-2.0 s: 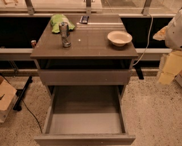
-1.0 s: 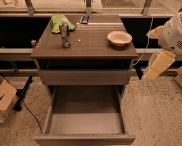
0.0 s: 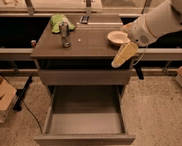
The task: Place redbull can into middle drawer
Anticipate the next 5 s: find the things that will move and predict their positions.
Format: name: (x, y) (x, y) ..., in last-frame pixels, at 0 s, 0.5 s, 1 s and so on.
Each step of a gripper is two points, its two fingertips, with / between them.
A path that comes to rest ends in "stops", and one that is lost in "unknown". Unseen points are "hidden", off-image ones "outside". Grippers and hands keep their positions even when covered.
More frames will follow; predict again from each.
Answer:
robot gripper with yellow fingers: (115, 65)/(121, 29) (108, 63)/(117, 28) (98, 59)/(111, 27) (89, 55)/(101, 26) (82, 51)/(94, 25) (77, 47)/(88, 23) (72, 44)/(83, 22) (66, 43)/(75, 22) (60, 41)/(71, 21) (56, 38)/(68, 20) (55, 35)/(63, 23)

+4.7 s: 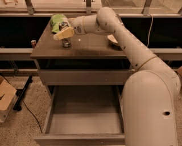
silver and blue Red Bull can: (65, 34) (63, 35) (65, 35) (67, 34) (74, 34) (85, 47) (91, 61) (94, 74) (94, 77) (94, 83) (93, 89)
robot gripper with yellow fingers: (55, 38)/(67, 20) (54, 34)/(61, 24) (57, 32)/(62, 24) (60, 32)/(65, 23) (66, 33)/(71, 23) (77, 46)/(83, 35) (84, 60)/(89, 49) (87, 73)/(92, 63) (87, 76)/(92, 66) (87, 82)/(92, 72) (87, 88)/(92, 79)

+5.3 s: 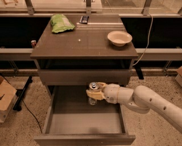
silver and blue Red Bull can: (93, 94) (94, 98) (94, 103) (95, 104) (97, 106) (97, 108) (98, 111) (99, 112) (99, 114) stops
robot gripper with yellow fingers: (87, 92)/(93, 84) (88, 97)/(94, 89) (89, 102)/(94, 94) (90, 104)/(95, 95) (91, 105)/(96, 97) (92, 108)/(97, 100) (92, 112)/(98, 103) (93, 113)/(98, 105) (94, 113)/(98, 106) stops

